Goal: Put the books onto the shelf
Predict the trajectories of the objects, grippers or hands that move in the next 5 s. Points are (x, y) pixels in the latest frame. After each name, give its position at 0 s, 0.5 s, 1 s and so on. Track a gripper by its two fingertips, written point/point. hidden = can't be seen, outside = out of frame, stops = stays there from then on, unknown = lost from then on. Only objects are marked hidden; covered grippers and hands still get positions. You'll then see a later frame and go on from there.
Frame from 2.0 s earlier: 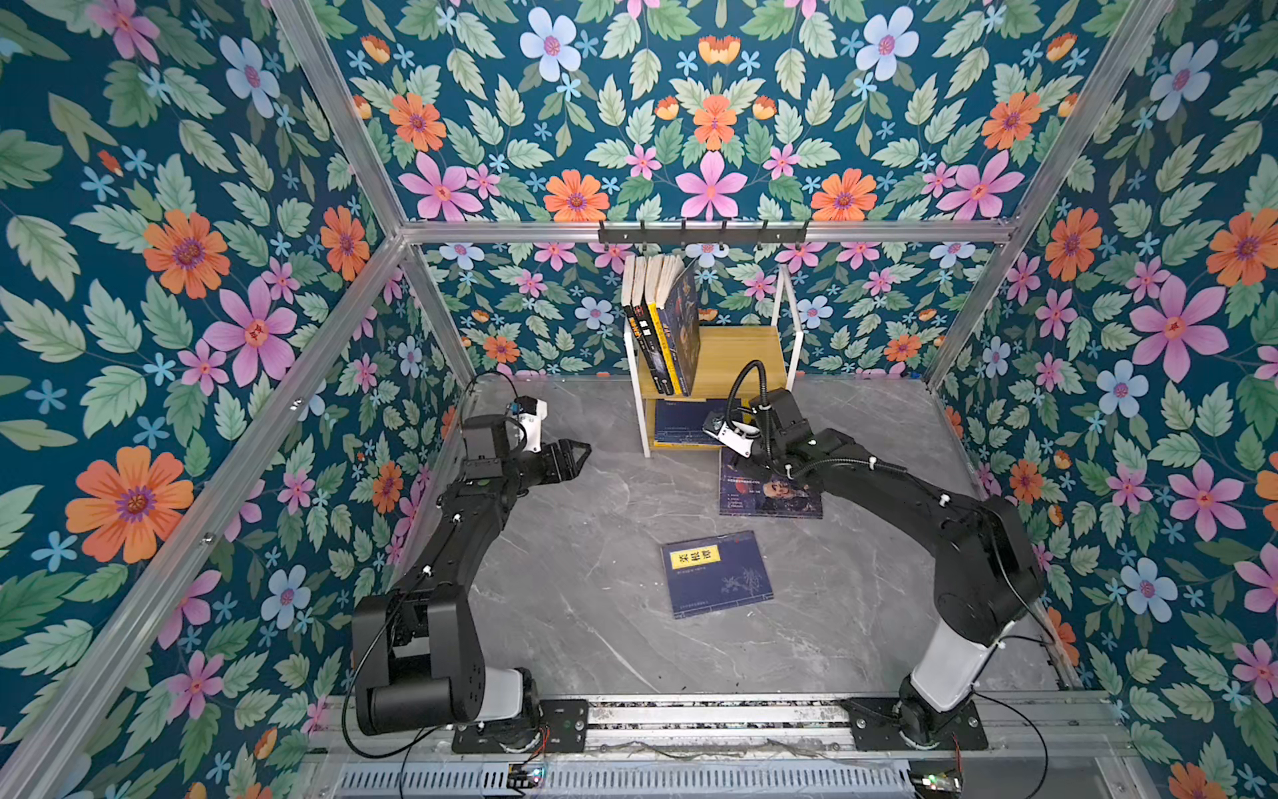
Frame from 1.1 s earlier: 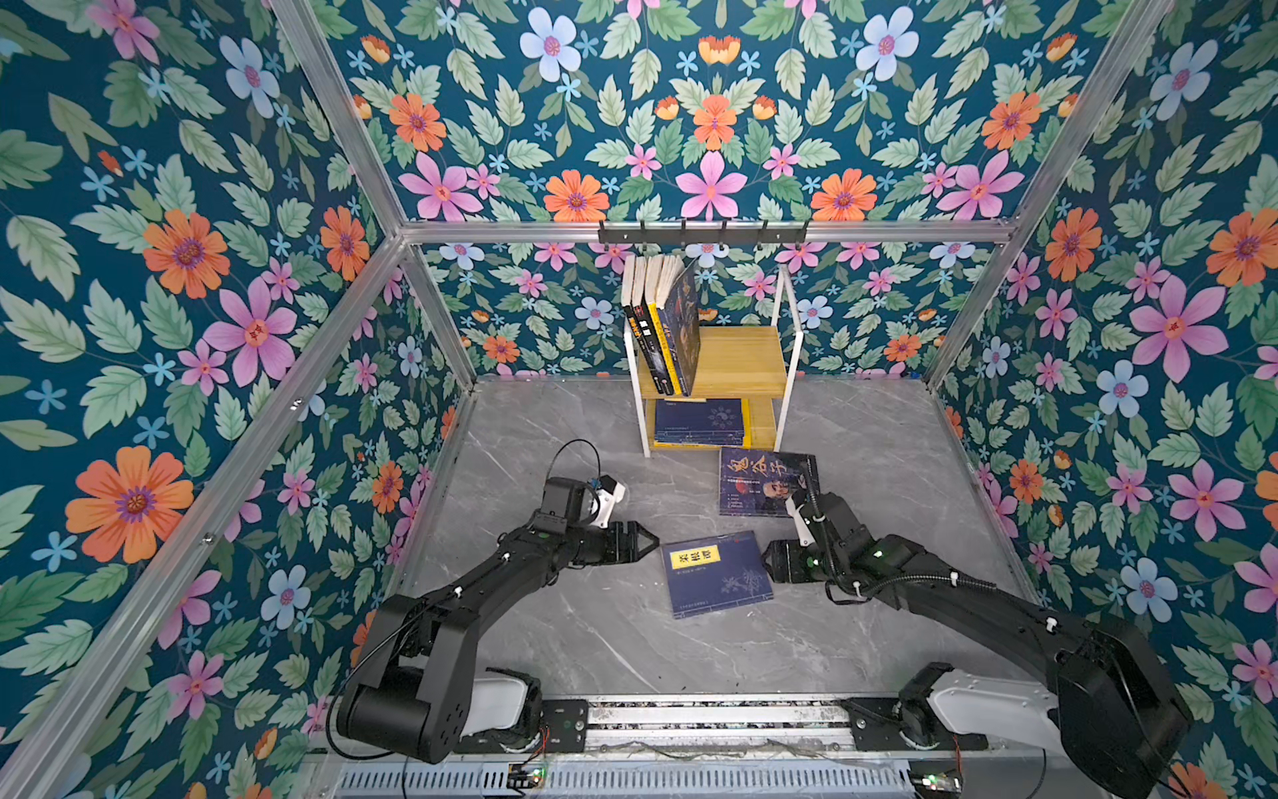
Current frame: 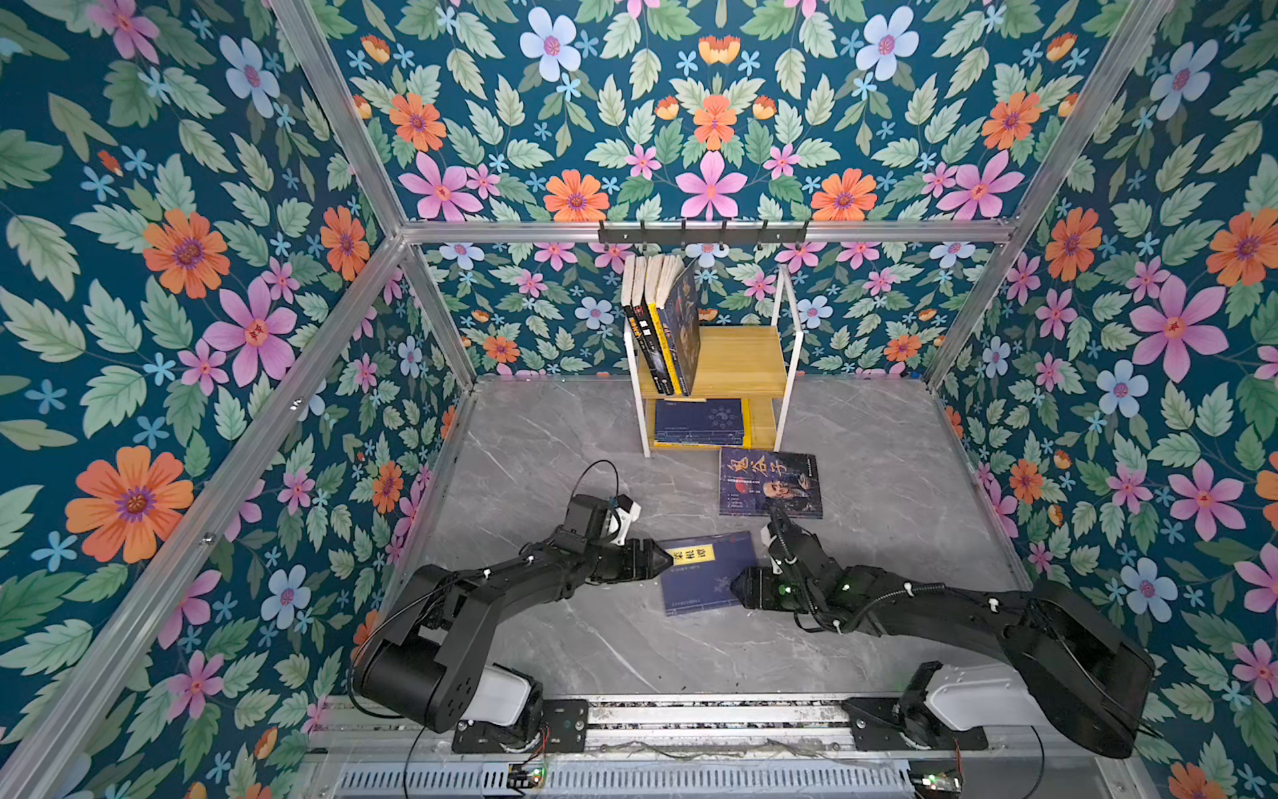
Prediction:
blue book with yellow label: (711, 573) (690, 566) (687, 562) (689, 556) (689, 549) (679, 539) (673, 531) stops
robot's left gripper: (645, 566)/(672, 562) (644, 561)/(667, 558) (647, 555)/(660, 553) (653, 550)/(655, 550) (653, 541)/(654, 541) (645, 530)/(647, 530) (639, 524)/(641, 524) (639, 523)/(640, 523) (638, 522)/(640, 522) (636, 520)/(639, 519) (610, 502)/(628, 495)
robot's right gripper: (732, 591)/(764, 593) (710, 595)/(742, 596) (706, 592)/(738, 592) (706, 591)/(739, 592) (726, 590)/(760, 589) (744, 566)/(779, 553) (724, 562)/(749, 525) (685, 581)/(695, 540) (671, 578)/(679, 542) (671, 557)/(673, 551) (676, 549)/(677, 545)

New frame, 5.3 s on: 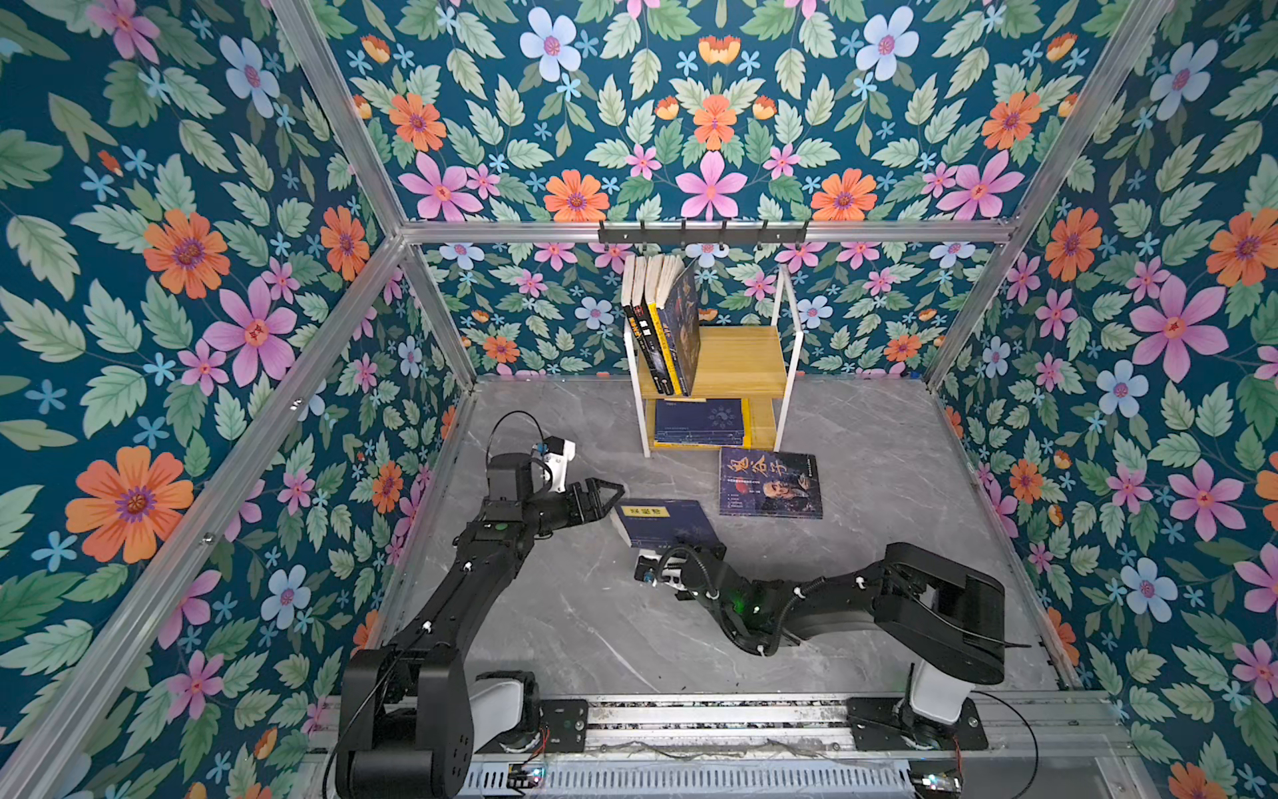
blue book with yellow label: (667, 527) (662, 523) (658, 520) (653, 517) (649, 516) (654, 511) (677, 490) (705, 459) (701, 425) stops
robot's left gripper: (597, 496)/(623, 489) (603, 512)/(626, 503) (612, 513)/(631, 500) (616, 510)/(622, 505) (618, 507)/(620, 506) (617, 506)/(621, 503) (579, 496)/(602, 488) (547, 483)/(589, 484) stops
robot's right gripper: (678, 542)/(678, 539) (672, 525)/(674, 522) (663, 515)/(664, 512) (656, 542)/(656, 539) (649, 543)/(655, 521) (656, 517)/(658, 514) (679, 507)/(680, 504) (711, 466)/(712, 463) (709, 436)/(709, 433) (705, 433)/(706, 430) (706, 453)/(707, 435)

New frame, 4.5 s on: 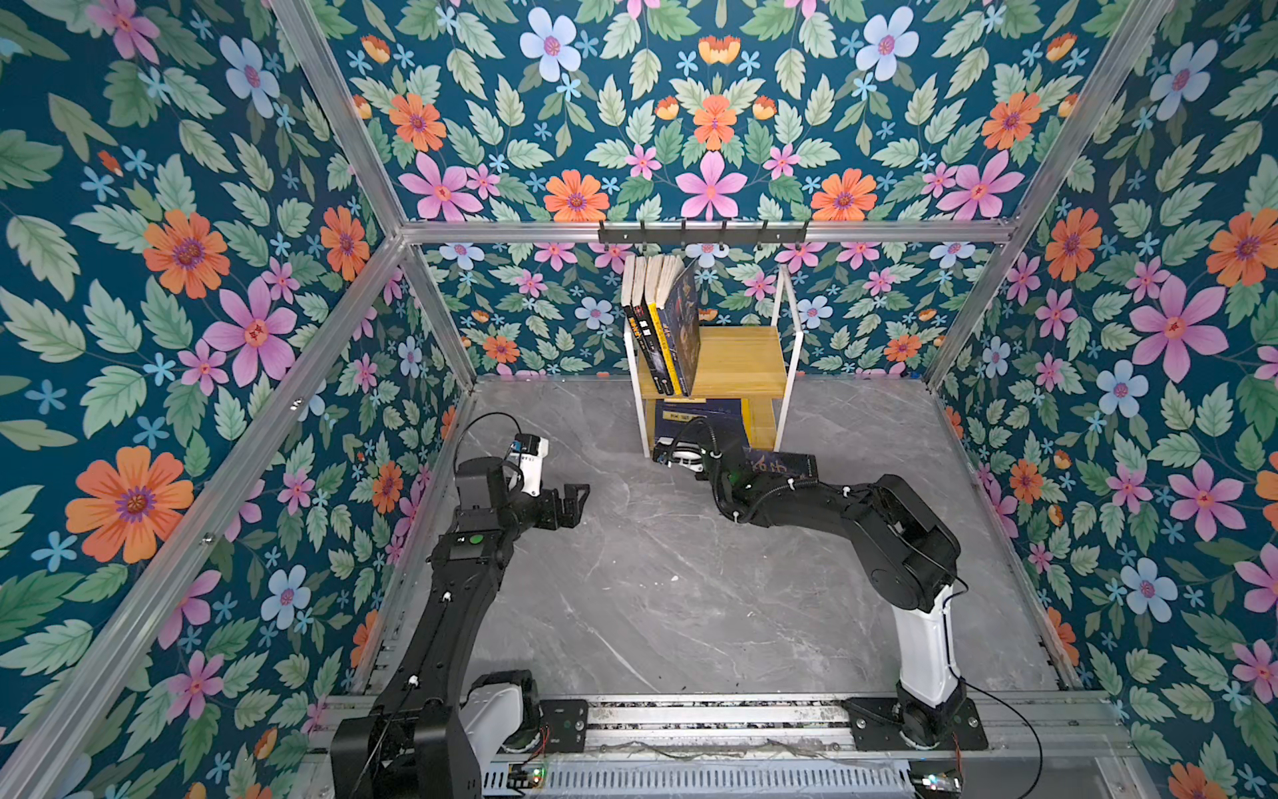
robot's right gripper: (705, 433)/(706, 430) (706, 453)/(707, 435) (707, 431)/(707, 428) (702, 425)/(703, 422) (701, 447)/(703, 425) (699, 448)/(701, 424) (700, 448)/(702, 423) (695, 461)/(697, 433) (698, 444)/(701, 425) (697, 436)/(700, 420) (687, 442)/(691, 420)

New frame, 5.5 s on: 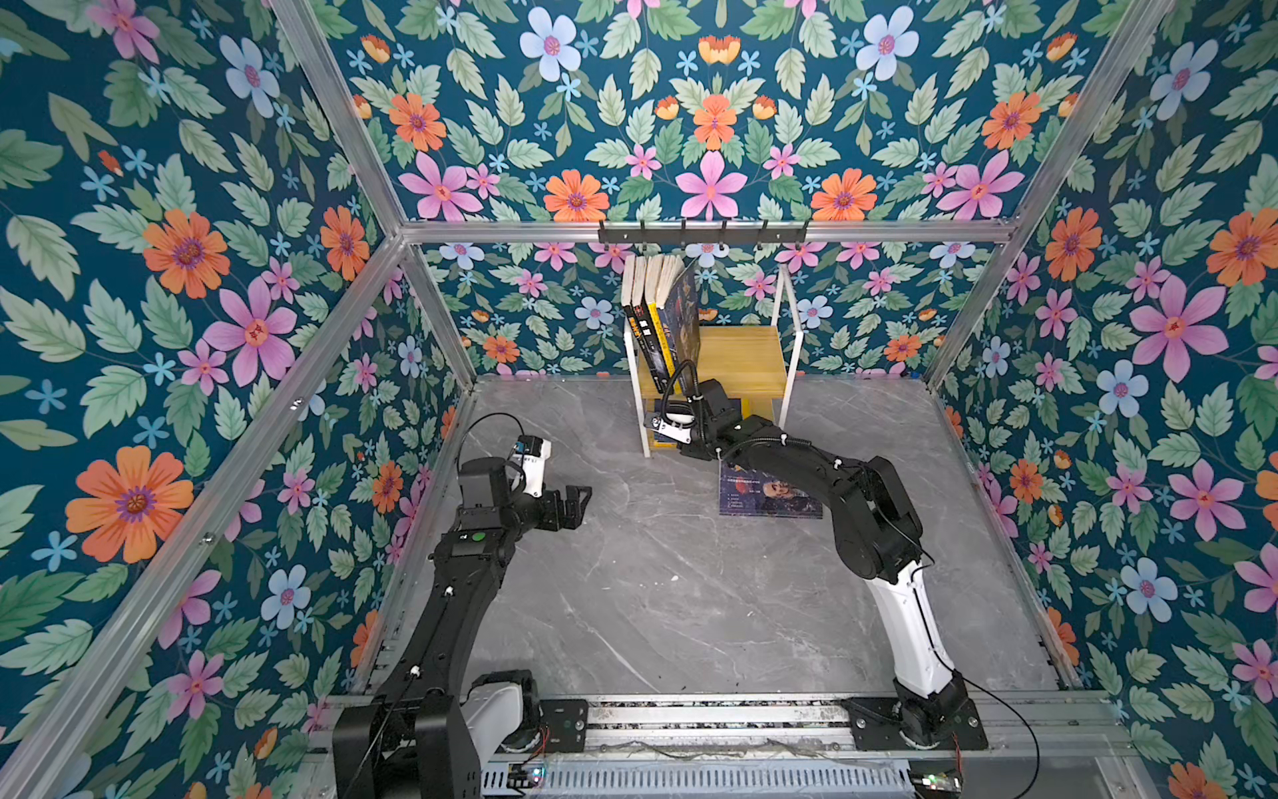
robot's right gripper: (683, 436)/(687, 419) (685, 434)/(689, 419) (705, 436)/(710, 416) (721, 437)/(727, 417) (724, 434)/(729, 418) (725, 434)/(729, 420) (733, 439)/(747, 416) (773, 461)/(813, 449) (826, 447)/(844, 458) (804, 430)/(804, 431) (781, 452)/(782, 453)

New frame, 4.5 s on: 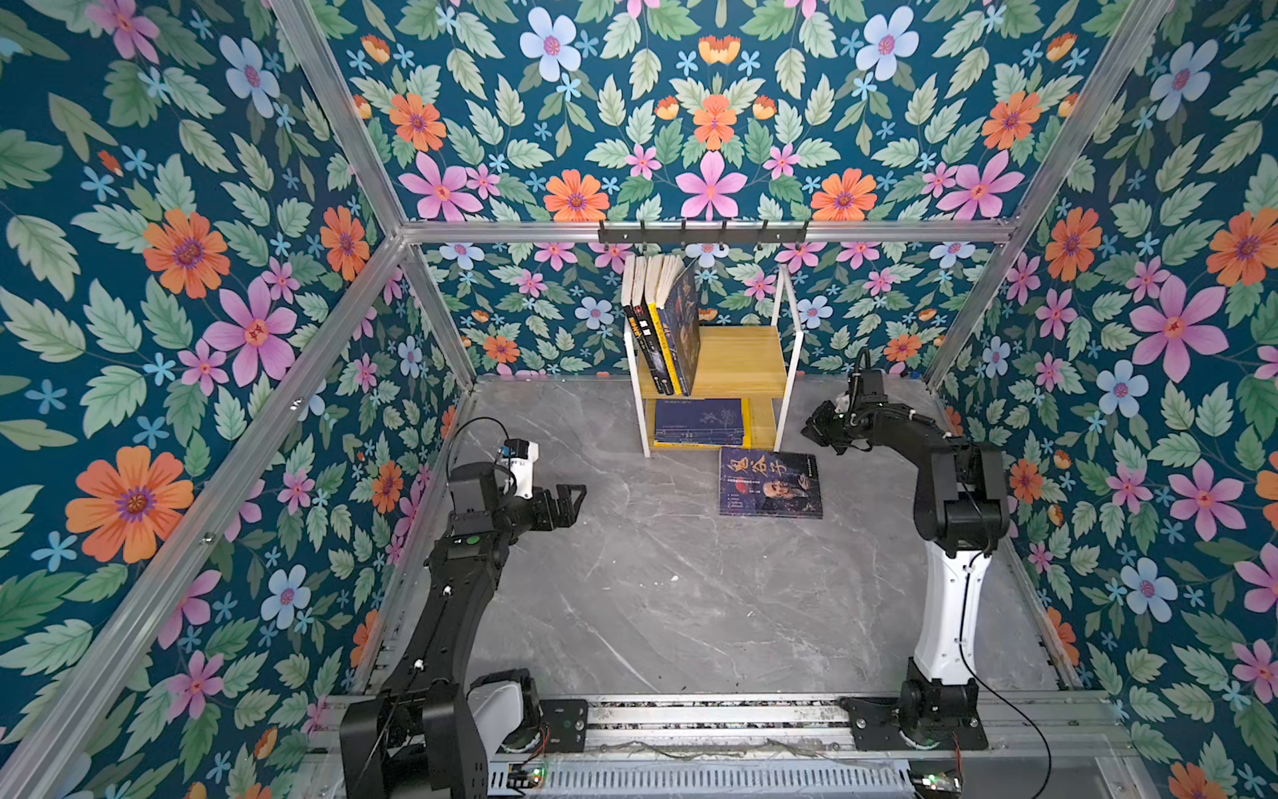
dark purple illustrated book: (769, 483) (769, 483) (757, 505) (743, 531) (735, 547) (732, 546) (704, 540) (677, 537) stops
robot's left gripper: (543, 490)/(584, 489) (542, 489)/(583, 488) (542, 490)/(584, 489) (561, 502)/(599, 501) (603, 516)/(635, 515) (626, 526)/(656, 523) (627, 531)/(654, 526) (622, 536)/(648, 530) (622, 534)/(641, 528) (610, 557)/(636, 550) (622, 561)/(631, 558)
robot's right gripper: (804, 430)/(804, 431) (781, 452)/(782, 453) (766, 481)/(766, 482) (752, 506)/(753, 507) (786, 525)/(800, 538) (782, 554)/(795, 564) (744, 542)/(757, 549) (721, 536)/(733, 543) stops

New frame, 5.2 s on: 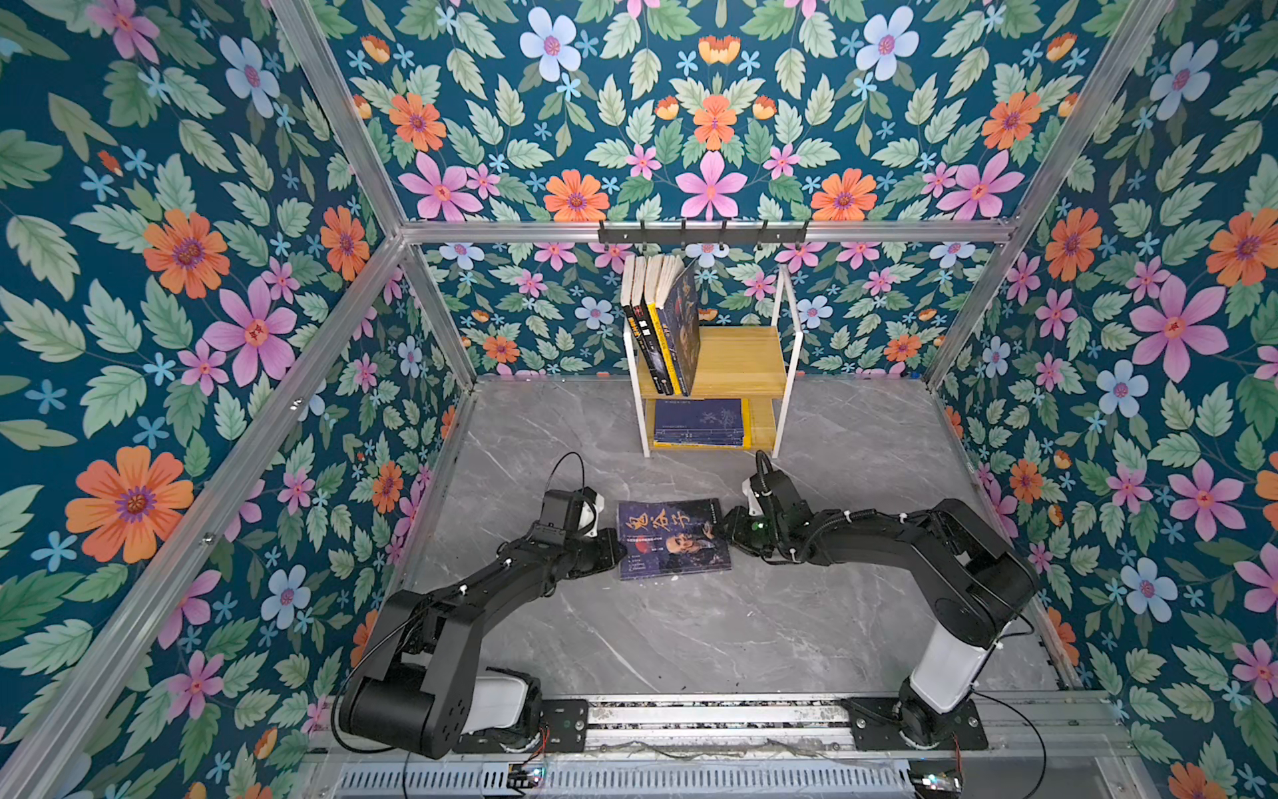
dark purple illustrated book: (673, 539) (678, 532) (681, 525) (681, 523) (679, 525) (677, 524) (679, 525) (685, 521) (696, 504) (718, 477) (739, 455)
robot's left gripper: (625, 553)/(627, 552) (627, 547)/(629, 547) (631, 537)/(633, 537) (633, 533)/(635, 532) (632, 534)/(634, 533) (618, 527)/(630, 524) (571, 513)/(594, 504) (543, 503)/(581, 493) (533, 497)/(573, 490) stops
robot's right gripper: (714, 536)/(726, 542) (725, 542)/(742, 549) (733, 547)/(759, 542) (689, 583)/(703, 556) (678, 570)/(687, 549) (679, 551)/(681, 547) (687, 552)/(689, 548) (694, 548)/(697, 544) (708, 529)/(711, 525) (735, 509)/(740, 506) (756, 487)/(761, 484)

